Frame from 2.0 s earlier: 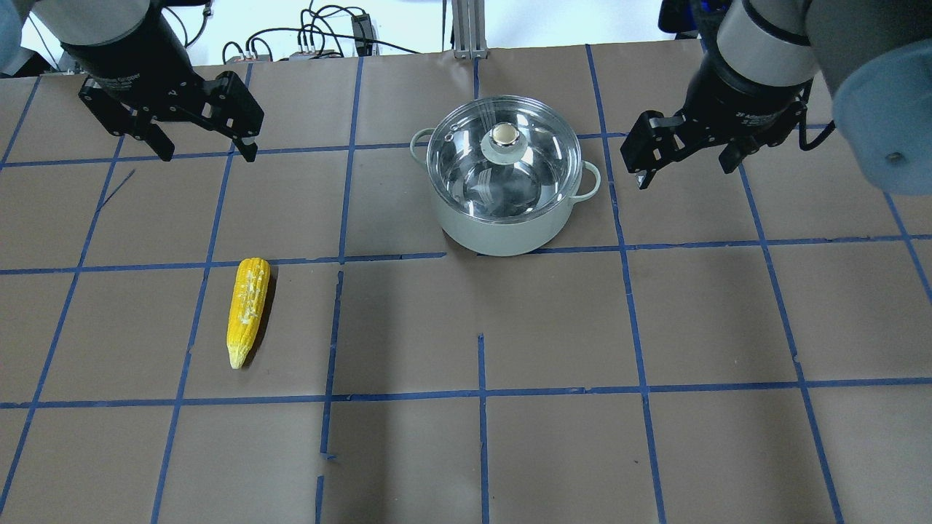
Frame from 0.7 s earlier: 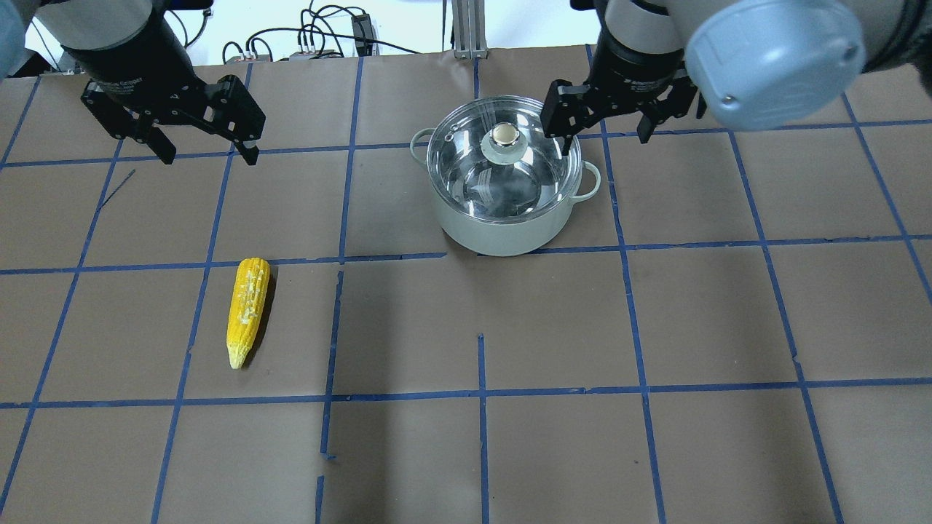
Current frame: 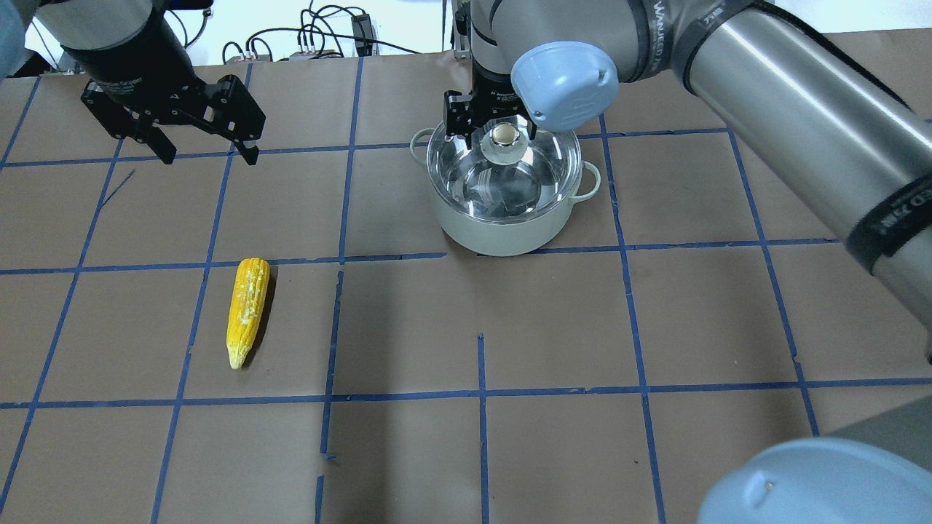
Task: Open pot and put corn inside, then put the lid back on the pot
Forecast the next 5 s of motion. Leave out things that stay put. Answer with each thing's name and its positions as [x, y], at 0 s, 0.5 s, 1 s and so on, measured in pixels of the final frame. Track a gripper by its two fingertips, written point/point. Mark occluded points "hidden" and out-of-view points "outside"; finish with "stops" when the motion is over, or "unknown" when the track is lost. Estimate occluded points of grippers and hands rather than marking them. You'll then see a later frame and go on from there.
glass pot lid: [504, 159] [504, 159] [504, 159] [502, 159] [500, 159] [501, 159] [503, 158] [505, 158] [507, 156] [572, 108] [684, 64]
robot's left gripper: [175, 157]/[252, 158] [175, 158]/[252, 158] [176, 158]/[252, 159] [176, 158]/[252, 159] [176, 158]/[252, 159] [176, 157]/[252, 158] [178, 159]/[253, 159] [177, 162]/[252, 163] [174, 162]/[250, 162] [173, 169]/[245, 167] [188, 217]/[247, 218]
robot's right gripper: [469, 146]/[526, 138] [465, 144]/[518, 136] [468, 150]/[519, 142] [474, 154]/[519, 147] [482, 154]/[512, 149] [478, 149]/[519, 142] [478, 143]/[523, 136] [481, 140]/[523, 134] [488, 138]/[517, 133] [517, 93]/[550, 87] [667, 28]/[705, 21]

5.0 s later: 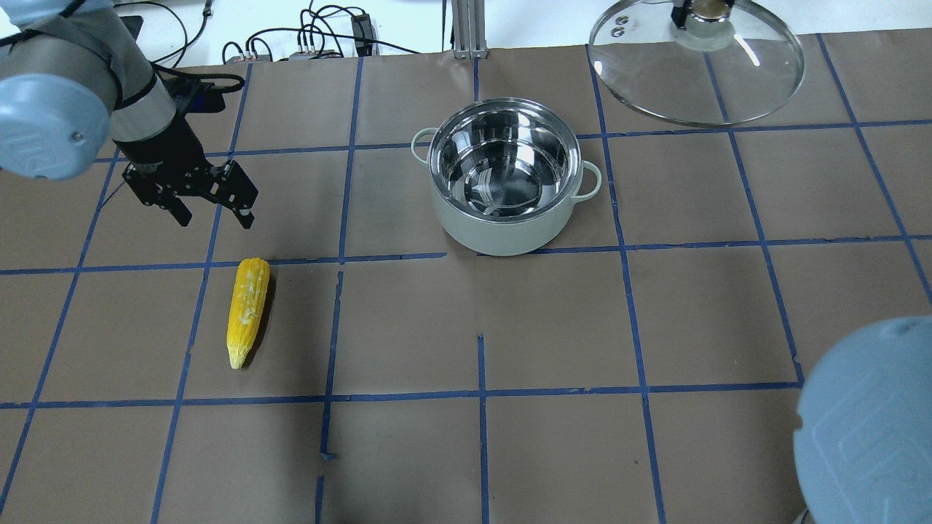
glass pot lid: [696, 61] [766, 61] [767, 57] [768, 54] [768, 54] [767, 54] [766, 55] [761, 56] [722, 60] [675, 65] [590, 85]
yellow corn cob: [248, 310] [247, 310] [246, 311] [240, 302] [270, 263] [356, 209] [458, 167] [496, 160] [496, 166] [495, 171] [492, 173]
robot's left gripper: [189, 222]/[247, 223] [206, 277]/[256, 280] [216, 295]/[263, 299] [232, 292]/[257, 295] [268, 244]/[283, 245] [350, 173]/[367, 172] [460, 131]/[477, 128] [483, 142]/[506, 139] [430, 130]/[485, 124] [297, 140]/[357, 142] [214, 194]/[285, 198]
robot's right gripper: [677, 26]/[715, 20] [751, 26]/[788, 24] [751, 22]/[787, 20] [751, 20]/[787, 17] [751, 21]/[787, 18] [750, 22]/[786, 19] [749, 23]/[785, 20] [745, 24]/[780, 21] [741, 27]/[776, 24] [674, 31]/[710, 30] [568, 59]/[603, 58]

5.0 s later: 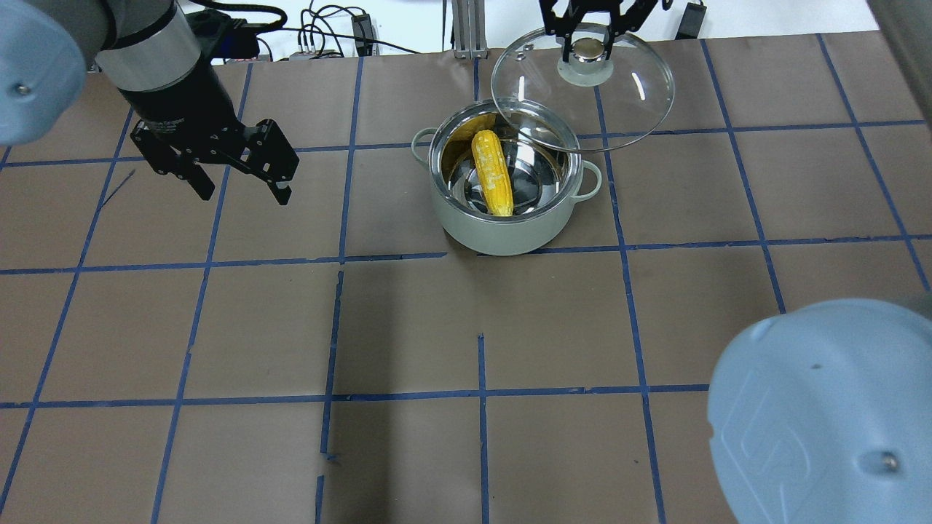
glass pot lid: [582, 87] [521, 132] [507, 151] [504, 155] stops
robot's left gripper: [213, 194]/[284, 198] [202, 194]/[277, 196] [181, 184]/[260, 184] [181, 187]/[260, 187] [183, 191]/[261, 191] stops
robot's right gripper: [562, 61]/[597, 60] [498, 104]/[531, 103] [489, 128]/[520, 127] [487, 132]/[517, 131] [484, 133]/[514, 132] [486, 137]/[515, 136] [489, 144]/[518, 143] [487, 142]/[517, 141] [477, 113]/[533, 113] [495, 86]/[554, 85] [557, 52]/[624, 45]

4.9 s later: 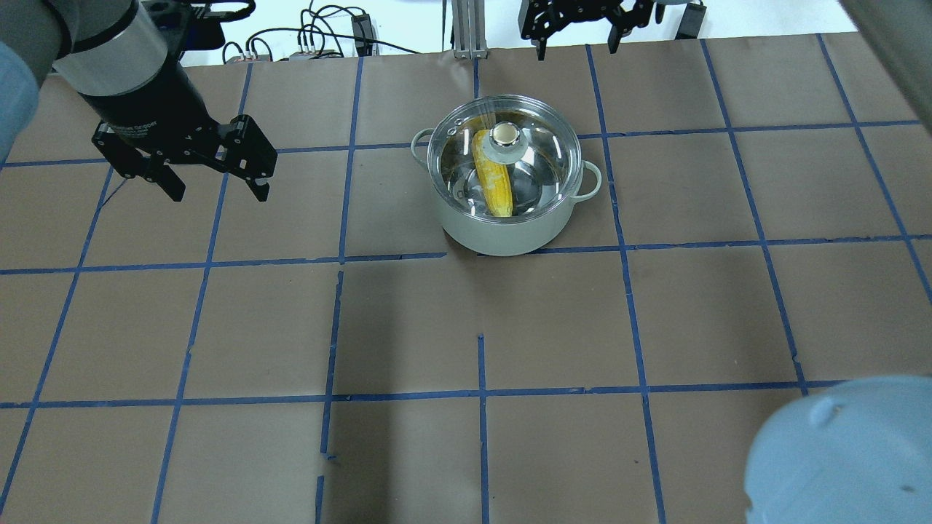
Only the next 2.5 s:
robot's left gripper: [185, 195]/[262, 194] [185, 195]/[263, 194] [185, 195]/[263, 194] [185, 195]/[263, 194] [186, 194]/[265, 195] [209, 193]/[288, 195]
robot's right gripper: [541, 59]/[605, 53] [593, 71]/[662, 59] [621, 163]/[698, 150] [651, 167]/[730, 156] [650, 156]/[728, 145] [627, 162]/[704, 149]

